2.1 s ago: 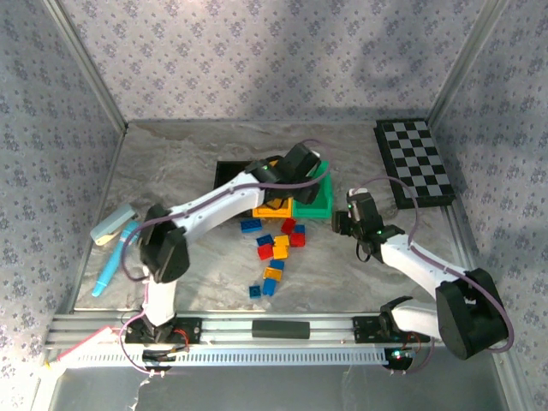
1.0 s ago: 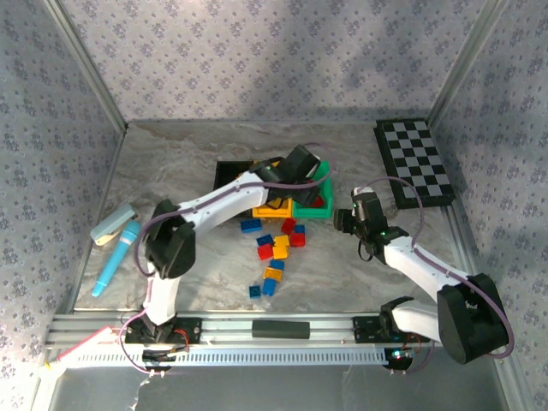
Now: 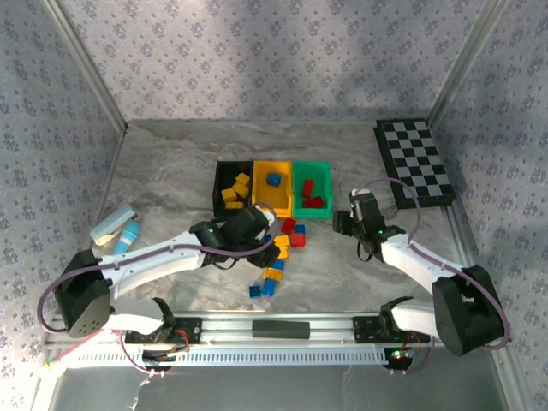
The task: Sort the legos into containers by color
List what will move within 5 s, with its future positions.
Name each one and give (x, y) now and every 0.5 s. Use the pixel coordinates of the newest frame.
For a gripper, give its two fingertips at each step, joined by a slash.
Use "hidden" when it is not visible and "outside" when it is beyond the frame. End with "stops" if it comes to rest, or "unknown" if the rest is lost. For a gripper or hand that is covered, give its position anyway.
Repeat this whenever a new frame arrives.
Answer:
blue lego brick: (269, 287) hidden hidden hidden (268, 285) hidden hidden hidden hidden hidden (276, 193)
robot's left gripper: (254, 241)/(274, 253) (258, 270)/(275, 283) (258, 283)/(274, 297) (265, 284)/(275, 293) (262, 266)/(270, 273) (256, 260)/(272, 272) (259, 281)/(272, 292) (264, 276)/(271, 282) (271, 206)/(279, 210) (273, 184)/(282, 190) (256, 200)/(274, 211)

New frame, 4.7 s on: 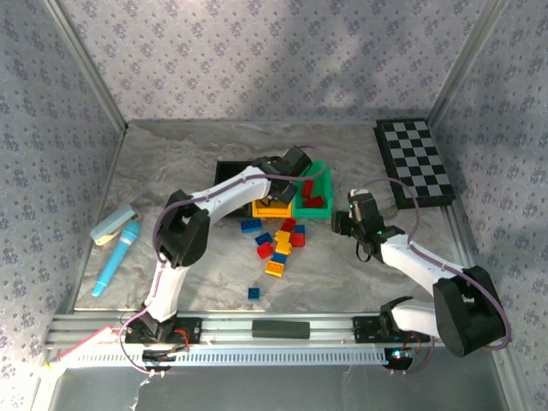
small blue lego brick: (253, 294) (253, 294) (253, 294) (253, 294) (253, 294) hidden hidden hidden (281, 199) stops
robot's left gripper: (267, 183)/(284, 193) (250, 223)/(269, 234) (242, 263)/(260, 272) (244, 289)/(262, 299) (248, 292)/(261, 299) (252, 278)/(261, 283) (271, 210)/(280, 213) (270, 188)/(284, 193) (251, 199)/(272, 205) (236, 236)/(256, 239) (236, 232)/(256, 234)
robot's right gripper: (337, 217)/(355, 218) (336, 218)/(354, 218) (334, 219)/(352, 219) (333, 219)/(351, 219) (333, 219)/(351, 219) (333, 219)/(351, 219) (333, 217)/(351, 217) (333, 217)/(351, 217) (332, 218)/(350, 218) (311, 229)/(328, 226) (290, 234)/(308, 231)

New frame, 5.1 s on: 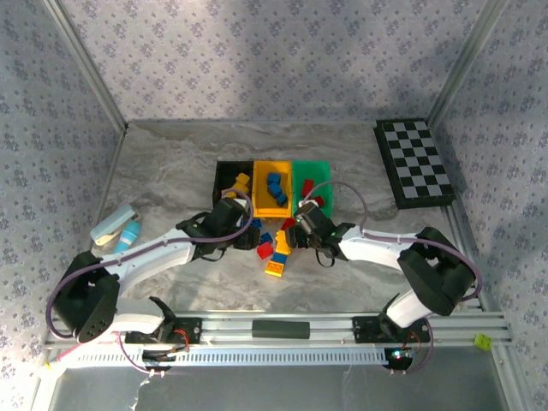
red lego brick: (265, 251) (265, 251) (265, 251) (265, 251) hidden hidden hidden hidden hidden hidden (301, 182)
robot's left gripper: (235, 233)/(255, 236) (235, 236)/(255, 239) (237, 236)/(256, 239) (243, 240)/(262, 243) (249, 246)/(268, 251) (257, 246)/(274, 251) (258, 247)/(272, 251) (254, 234)/(267, 238) (284, 190)/(297, 194) (304, 174)/(321, 181) (280, 194)/(300, 203)
robot's right gripper: (291, 234)/(309, 232) (305, 242)/(322, 241) (305, 236)/(317, 235) (313, 189)/(330, 190) (313, 198)/(332, 198) (334, 208)/(353, 209) (340, 208)/(360, 210) (345, 218)/(365, 220) stops

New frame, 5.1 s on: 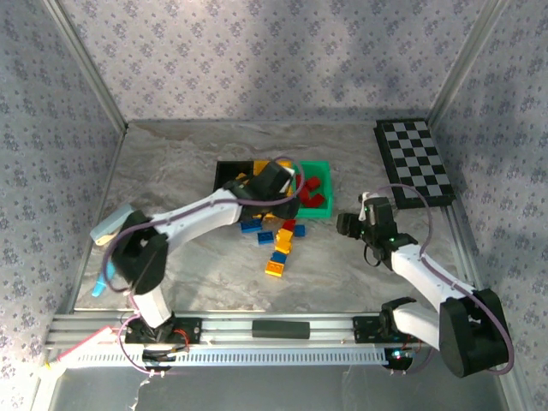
small blue lego brick: (299, 230) hidden hidden hidden hidden hidden hidden hidden hidden hidden (277, 188)
robot's left gripper: (273, 199)/(293, 206) (248, 229)/(268, 235) (240, 230)/(260, 234) (231, 233)/(251, 236) (229, 234)/(248, 236) (226, 234)/(246, 235) (223, 239)/(243, 239) (222, 244)/(241, 244) (239, 241)/(257, 242) (253, 238)/(272, 239) (255, 236)/(274, 238)
robot's right gripper: (341, 219)/(360, 221) (300, 223)/(318, 221) (294, 228)/(312, 225) (291, 224)/(306, 223) (299, 231)/(313, 230) (298, 231)/(308, 229) (278, 202)/(288, 200) (259, 188)/(276, 184) (292, 208)/(310, 204) (323, 212)/(341, 211) (331, 216)/(349, 216)

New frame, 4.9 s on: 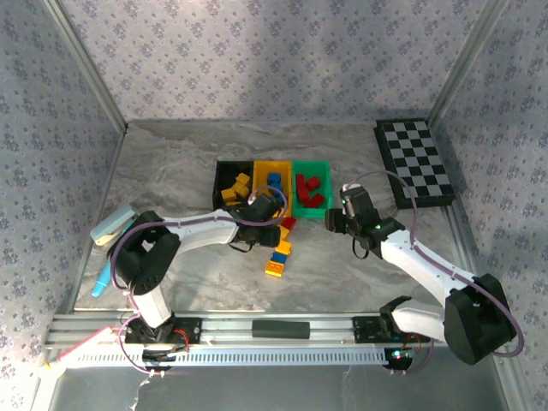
robot's left gripper: (254, 237)/(273, 238) (261, 238)/(273, 240) (265, 192)/(277, 194) (258, 185)/(279, 190) (246, 195)/(268, 200) (230, 214)/(252, 218) (218, 223)/(240, 226) (215, 226)/(237, 228) (210, 240)/(231, 240) (214, 246)/(237, 245) (231, 235)/(254, 234)
robot's right gripper: (331, 216)/(349, 215) (334, 216)/(352, 216) (332, 226)/(350, 226) (311, 252)/(328, 250) (284, 263)/(302, 262) (265, 261)/(283, 259) (262, 256)/(281, 254) (263, 256)/(274, 253) (260, 201)/(273, 200) (258, 185)/(275, 183) (280, 199)/(298, 195)

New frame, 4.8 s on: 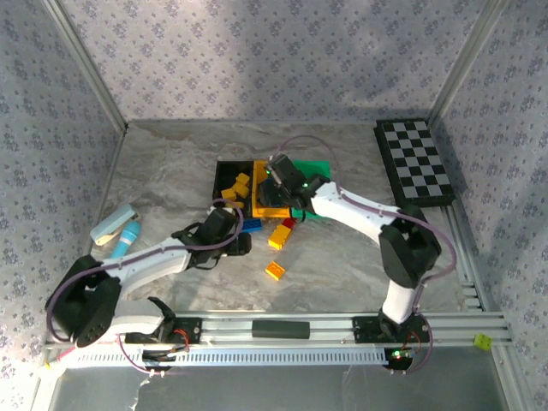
long blue lego brick: (251, 225) hidden hidden hidden hidden hidden (279, 192) stops
robot's left gripper: (223, 242)/(246, 241) (234, 232)/(258, 231) (240, 229)/(261, 228) (246, 230)/(263, 232) (252, 183)/(272, 184) (252, 175)/(276, 179) (236, 197)/(262, 201) (218, 215)/(244, 216) (205, 221)/(231, 220) (188, 236)/(217, 232) (200, 255)/(225, 252)
robot's right gripper: (267, 193)/(285, 190) (290, 207)/(308, 204) (301, 213)/(320, 211) (303, 212)/(322, 210) (306, 218)/(325, 216) (298, 234)/(317, 231) (277, 240)/(298, 236) (268, 245)/(288, 243) (262, 242)/(274, 241) (242, 208)/(255, 206) (223, 167)/(238, 165)

